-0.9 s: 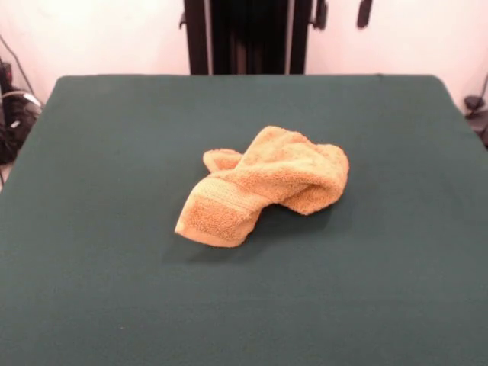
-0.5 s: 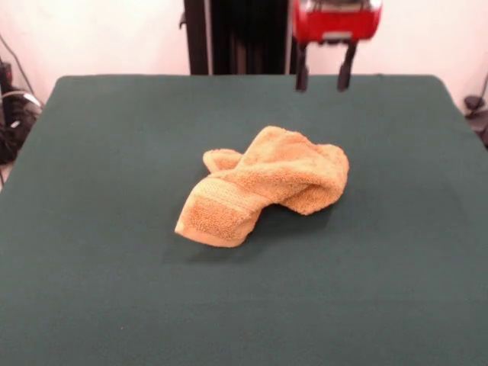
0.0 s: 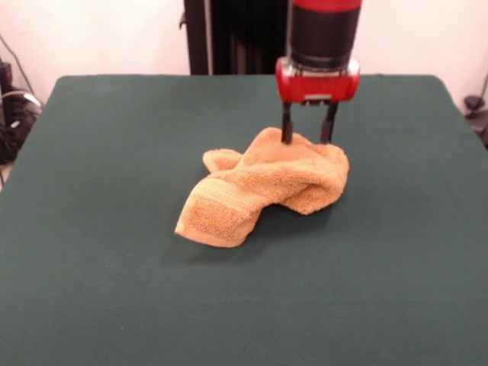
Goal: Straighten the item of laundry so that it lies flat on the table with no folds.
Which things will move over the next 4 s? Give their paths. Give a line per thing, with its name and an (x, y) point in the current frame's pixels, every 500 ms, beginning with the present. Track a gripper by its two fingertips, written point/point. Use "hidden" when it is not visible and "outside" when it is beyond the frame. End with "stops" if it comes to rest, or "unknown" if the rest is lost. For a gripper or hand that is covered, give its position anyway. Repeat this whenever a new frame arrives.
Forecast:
orange towel: (265, 183) (253, 191) (248, 195) (247, 196) (254, 193) (285, 175) (334, 125) (354, 100) (346, 111)
gripper: (323, 140)/(295, 140) (308, 165)/(280, 165) (303, 178)/(279, 178) (293, 178)/(288, 178) (295, 170)/(291, 170) (331, 106)/(327, 106) (367, 38)/(362, 38) (378, 7)/(373, 6) (369, 26)/(363, 25)

